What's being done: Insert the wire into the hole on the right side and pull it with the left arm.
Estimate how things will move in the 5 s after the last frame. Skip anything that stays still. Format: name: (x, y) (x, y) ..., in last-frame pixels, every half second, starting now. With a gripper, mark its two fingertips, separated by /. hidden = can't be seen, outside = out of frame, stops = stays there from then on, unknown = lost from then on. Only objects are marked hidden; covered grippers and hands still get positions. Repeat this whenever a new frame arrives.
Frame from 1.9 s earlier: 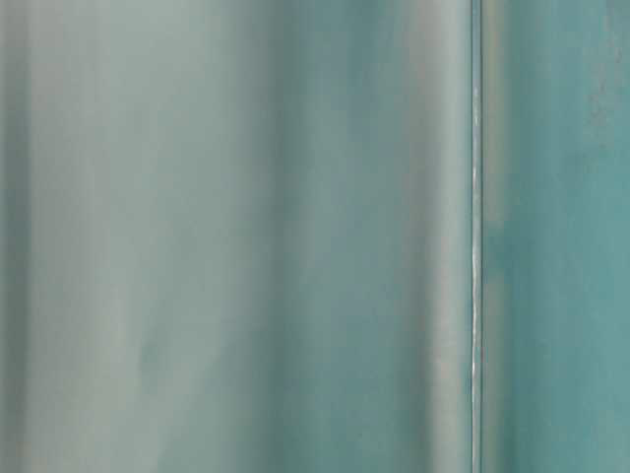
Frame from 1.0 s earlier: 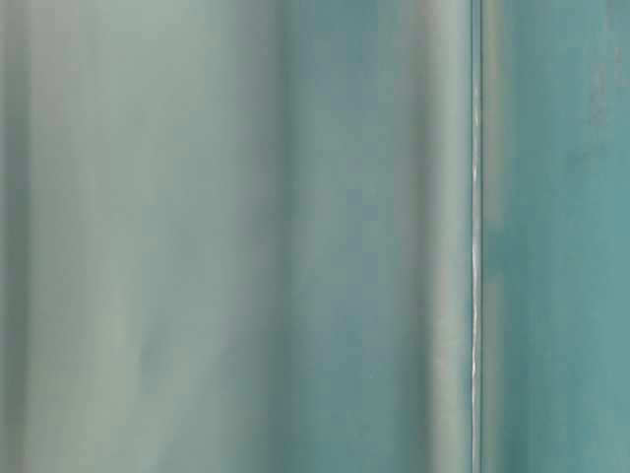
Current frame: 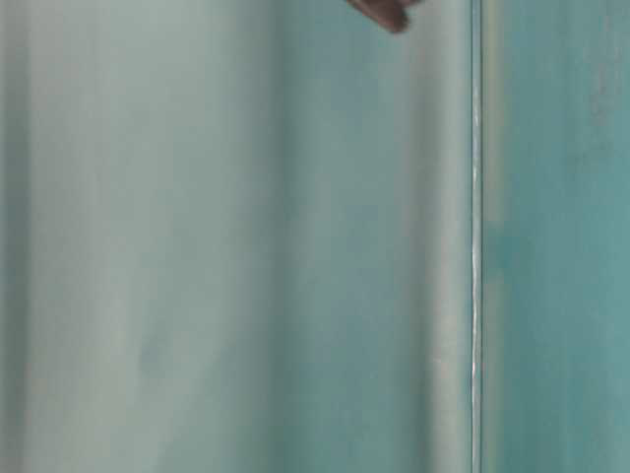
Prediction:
thin white wire: hidden hidden hidden hidden hidden hidden (628, 102) (551, 108) (490, 105) (475, 71) (500, 52)
right gripper: (399, 29)/(417, 0) (485, 47)/(512, 20) (571, 65)/(607, 41) (612, 79)/(628, 54) (628, 95)/(628, 69) (628, 83)/(628, 77) (628, 87)/(628, 79) (547, 63)/(554, 54) (483, 43)/(495, 31) outside outside
left gripper: outside outside (404, 454)/(415, 471) (404, 454)/(415, 471) (405, 454)/(415, 471) (405, 454)/(415, 471) (405, 454)/(415, 471) (398, 449)/(409, 471) (383, 443)/(393, 471) (416, 436)/(434, 471) (465, 430)/(492, 471)

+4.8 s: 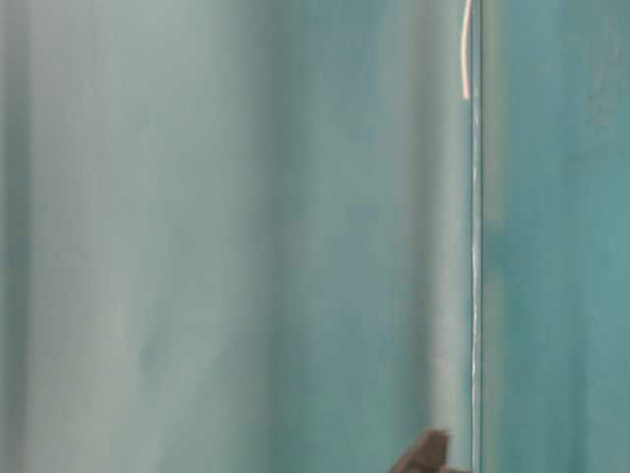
thin white wire: (466, 49) (558, 56) (628, 61) hidden hidden hidden hidden hidden hidden hidden hidden
left gripper: (438, 433)/(461, 471) (510, 425)/(545, 471) (574, 414)/(618, 467) outside outside outside outside outside outside outside outside

